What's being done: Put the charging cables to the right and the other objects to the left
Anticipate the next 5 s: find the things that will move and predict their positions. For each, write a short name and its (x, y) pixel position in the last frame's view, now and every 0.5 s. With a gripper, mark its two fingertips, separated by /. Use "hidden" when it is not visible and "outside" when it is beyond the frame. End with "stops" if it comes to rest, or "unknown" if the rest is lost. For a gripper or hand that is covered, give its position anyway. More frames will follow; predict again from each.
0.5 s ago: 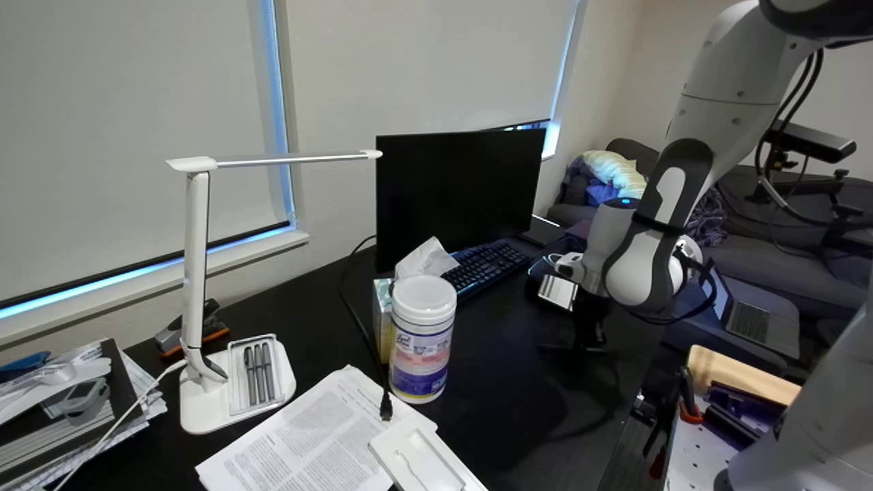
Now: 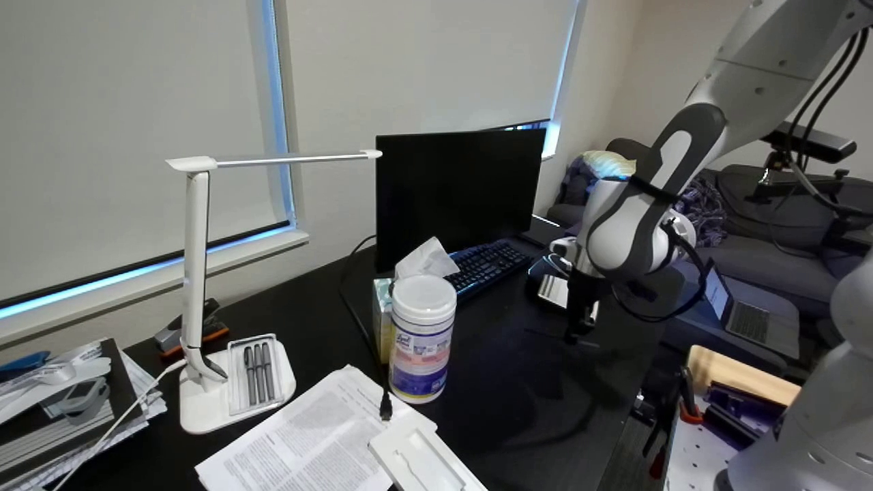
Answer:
black pen: (562, 337) (525, 302) (488, 267) (451, 237) (449, 240) (449, 260) (438, 270) (427, 279) (423, 285) (427, 287) (430, 290)
gripper: (570, 341)/(571, 343) (538, 319)/(539, 322) (508, 278)/(508, 281) (463, 238)/(462, 241) (463, 244)/(462, 247) (466, 264)/(465, 266) (454, 277)/(454, 280) (436, 287)/(436, 290) (439, 284)/(439, 287) (444, 278)/(444, 292) (440, 244)/(437, 271)

